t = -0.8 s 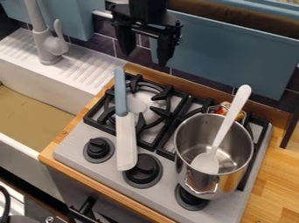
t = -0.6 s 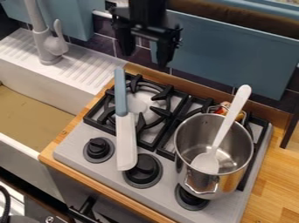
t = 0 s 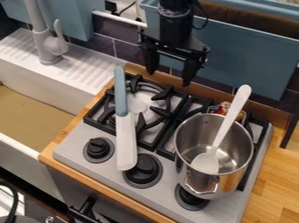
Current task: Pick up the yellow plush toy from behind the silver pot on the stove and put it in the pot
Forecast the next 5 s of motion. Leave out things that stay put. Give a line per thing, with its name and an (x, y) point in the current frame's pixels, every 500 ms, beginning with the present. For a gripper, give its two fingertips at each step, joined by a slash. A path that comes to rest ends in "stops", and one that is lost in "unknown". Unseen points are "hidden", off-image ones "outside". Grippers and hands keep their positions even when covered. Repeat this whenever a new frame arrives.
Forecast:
yellow plush toy: (224, 115) (224, 115) (224, 115) (224, 115) (224, 115) (223, 117) (222, 117) (188, 95) (170, 77) (179, 97) (191, 115)
black robot gripper: (151, 74)/(185, 86) (169, 85)/(204, 94) (189, 95)/(225, 104) (196, 104)/(231, 110) (202, 114)/(237, 116) (211, 117)/(235, 121) (213, 118)/(232, 122) (183, 90)/(199, 92) (165, 69)/(181, 72) (175, 90)/(192, 94) (188, 108)/(204, 114)

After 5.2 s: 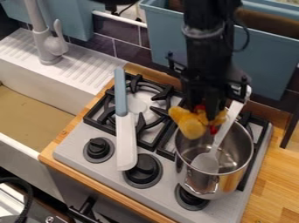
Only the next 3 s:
yellow plush toy: (197, 120) (198, 139) (202, 150) stops
black robot gripper: (194, 113)/(211, 121) (194, 132)/(211, 140) (189, 136)/(222, 151) (184, 129)/(222, 145) (174, 99)/(214, 114) (160, 72)/(200, 84) (145, 46)/(183, 55)

